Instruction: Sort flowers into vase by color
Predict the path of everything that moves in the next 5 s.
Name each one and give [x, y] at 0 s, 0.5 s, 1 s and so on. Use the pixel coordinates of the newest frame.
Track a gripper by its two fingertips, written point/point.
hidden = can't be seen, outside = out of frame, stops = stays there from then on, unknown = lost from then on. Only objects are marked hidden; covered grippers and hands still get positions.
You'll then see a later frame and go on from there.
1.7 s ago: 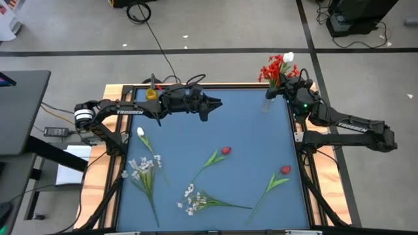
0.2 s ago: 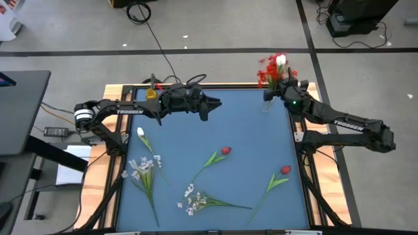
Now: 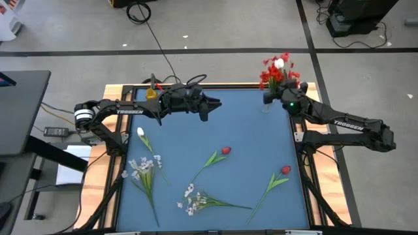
white tulip: [276, 78] [274, 83] [274, 87] stops
white tulip: [152, 153] [152, 153] [152, 153] [152, 153] [152, 153] [152, 153] [152, 152] [164, 139] [194, 117] [222, 111] [227, 111]
robot's left gripper: [219, 100]/[221, 103] [219, 101]/[221, 104] [219, 101]/[221, 104] [204, 112]/[206, 115] [178, 131]/[182, 132] [152, 152]/[157, 152] [147, 150]/[153, 148] [161, 146]/[161, 146] [199, 114]/[199, 114] [225, 112]/[225, 112] [233, 113]/[233, 114]
robot's right gripper: [277, 81]/[277, 81] [273, 88]/[273, 88] [272, 88]/[274, 87] [280, 86]/[285, 84] [283, 77]/[286, 76] [259, 95]/[260, 92] [255, 99]/[257, 96] [253, 103]/[256, 100] [235, 120]/[237, 116] [223, 123]/[224, 119] [230, 116]/[230, 113]

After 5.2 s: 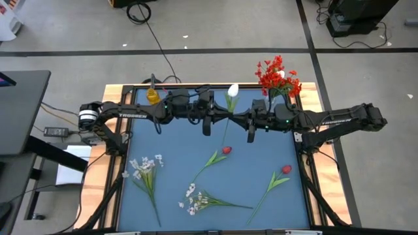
white tulip: [229, 112] [229, 111] [229, 109] [229, 106] [230, 102] [246, 96] [283, 85] [294, 76] [292, 73] [286, 77] [280, 82]
robot's left gripper: [232, 113]/[232, 114] [232, 112]/[232, 113] [232, 109]/[232, 110] [232, 107]/[232, 108] [232, 105]/[232, 106] [227, 97]/[229, 102] [225, 96]/[227, 102] stops
robot's right gripper: [230, 117]/[230, 116] [229, 116]/[230, 112] [229, 114]/[229, 112] [229, 112]/[229, 110] [227, 110]/[227, 109] [241, 102]/[241, 102] [281, 86]/[281, 86] [289, 80]/[289, 80] [287, 78]/[287, 78] [279, 80]/[279, 80] [275, 88]/[275, 88]

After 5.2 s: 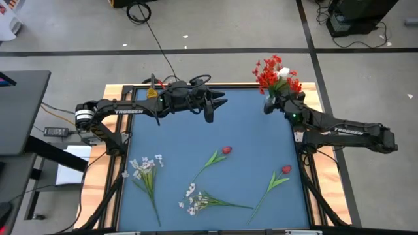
white tulip: [277, 85] [274, 87] [271, 88] [270, 90] stops
white blossom bunch: [146, 183] [146, 183] [146, 183] [146, 183] [146, 183] [147, 183] [153, 182] [158, 180] [175, 157] [180, 111] [176, 74]
red blossom bunch: [274, 80] [276, 80] [278, 80] [279, 81] [280, 81] [281, 82] stops
robot's left gripper: [224, 94]/[227, 100] [224, 94]/[227, 100] [205, 105]/[208, 110] [184, 128]/[189, 132] [169, 150]/[175, 154] [146, 184]/[154, 185] [147, 190]/[154, 191] [157, 188]/[158, 188] [173, 166]/[173, 166] [185, 119]/[185, 120] [173, 83]/[174, 83]
robot's right gripper: [274, 91]/[274, 91] [271, 95]/[273, 94] [265, 90]/[269, 87] [271, 82]/[275, 79] [274, 83]/[279, 80] [269, 89]/[273, 85] [267, 92]/[271, 88] [269, 94]/[272, 90] [249, 108]/[251, 102] [255, 113]/[255, 111] [267, 108]/[267, 108]

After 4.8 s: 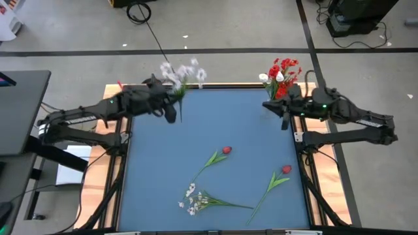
white blossom bunch: [182, 83] [170, 65] [168, 66] [163, 67] [158, 68] [149, 58] [145, 55] [146, 71] [146, 74] stops
robot's left gripper: [181, 95]/[182, 96] [171, 76]/[171, 77] [170, 74]/[170, 75] [169, 75]/[169, 75] [164, 76]/[164, 76] [149, 63]/[149, 63] [146, 68]/[146, 68] [147, 79]/[150, 80] [143, 79]/[151, 82] [140, 91]/[146, 96] [164, 119]/[166, 123]
robot's right gripper: [263, 105]/[263, 105] [275, 108]/[275, 108] [280, 111]/[280, 109] stops

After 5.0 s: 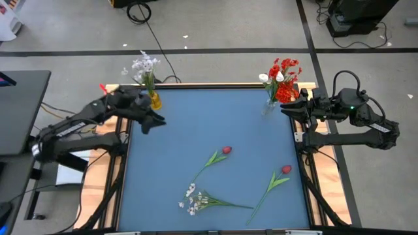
red tulip: [210, 163] [210, 163] [210, 163] [210, 163] [209, 156] [210, 129] [186, 96] [147, 73] [142, 68] [145, 68] [147, 68]
robot's left gripper: [164, 119]/[166, 123] [190, 146]/[192, 150] [204, 160]/[206, 164] [208, 161]/[210, 166] [206, 162]/[207, 163] [211, 138]/[211, 138] [196, 88]/[196, 88] [150, 73]/[150, 73] [141, 66]/[141, 66] [146, 67]/[146, 67] [149, 65]/[149, 65]

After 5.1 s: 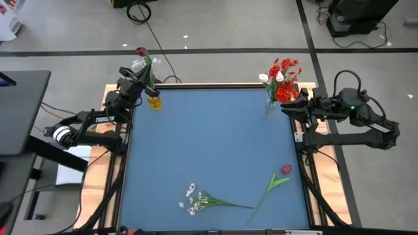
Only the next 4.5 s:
white blossom bunch: [146, 74] [146, 74] [146, 74] [145, 76] [144, 79] [143, 81] [143, 81] [143, 82] [141, 82] [139, 83]
red tulip: [148, 68] [149, 67] [149, 70] [150, 75] [152, 80] [153, 85] [157, 91] [157, 92] [157, 87] [160, 84]
robot's left gripper: [150, 65]/[150, 65] [150, 64]/[150, 64] [151, 70]/[151, 70] [151, 70]/[151, 70] [156, 78]/[156, 78] [155, 83]/[157, 85] [159, 87]/[161, 90] [156, 84]/[158, 86] [156, 85]/[160, 88] [163, 85]/[167, 93]

